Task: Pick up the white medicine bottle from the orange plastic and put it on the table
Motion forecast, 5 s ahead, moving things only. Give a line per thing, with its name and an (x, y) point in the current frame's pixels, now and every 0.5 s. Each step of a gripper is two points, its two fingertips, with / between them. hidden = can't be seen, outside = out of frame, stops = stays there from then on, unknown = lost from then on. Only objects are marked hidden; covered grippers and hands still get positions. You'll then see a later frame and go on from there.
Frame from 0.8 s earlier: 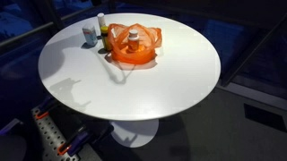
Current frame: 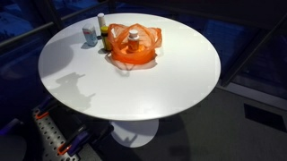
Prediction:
white medicine bottle with orange label: (133, 41) (133, 41) (133, 41) (133, 41) (133, 41) (133, 41) (135, 39) (137, 24) (135, 6) (130, 24) (130, 24)
black robot gripper: outside outside (126, 12)/(138, 19) (132, 20)/(144, 27) (133, 26)/(144, 33) (132, 30)/(141, 37) (133, 30)/(140, 36) (135, 15)/(142, 21) outside outside outside

